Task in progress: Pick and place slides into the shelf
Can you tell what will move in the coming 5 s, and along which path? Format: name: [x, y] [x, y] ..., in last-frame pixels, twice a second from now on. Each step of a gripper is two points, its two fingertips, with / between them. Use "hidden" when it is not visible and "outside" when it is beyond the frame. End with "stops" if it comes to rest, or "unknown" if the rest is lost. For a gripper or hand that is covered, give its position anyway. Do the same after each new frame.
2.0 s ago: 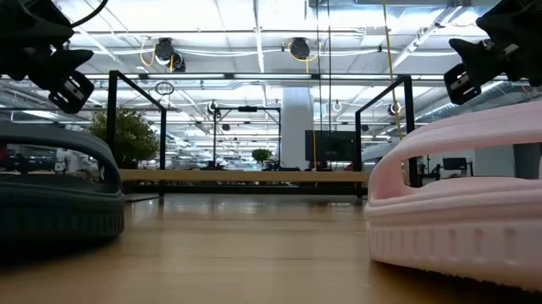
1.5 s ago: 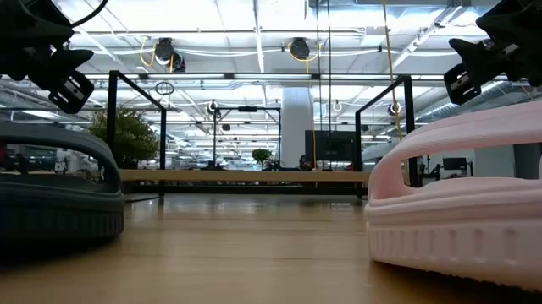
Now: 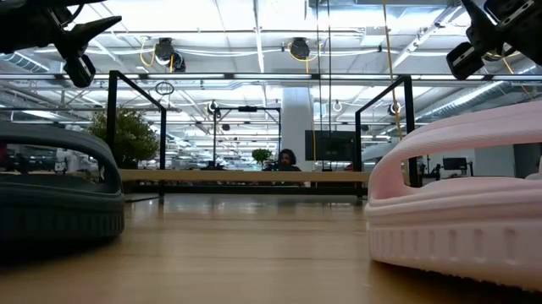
robot's left gripper: [121, 14]/outside [121, 11]/outside outside outside outside outside outside outside outside outside outside

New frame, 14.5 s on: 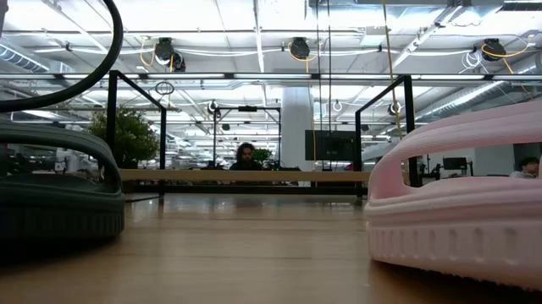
black slide sandal: [56, 186] [56, 186] [56, 186] [56, 186] [56, 186] [56, 186] [56, 186] [57, 186] [64, 185] [75, 185] [75, 185]

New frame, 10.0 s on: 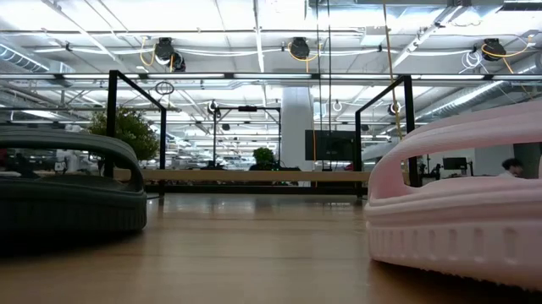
black slide sandal: hidden hidden [19, 167] [19, 170] [18, 172] [16, 173] [15, 175] [31, 165] [38, 146] [41, 127] [169, 19]

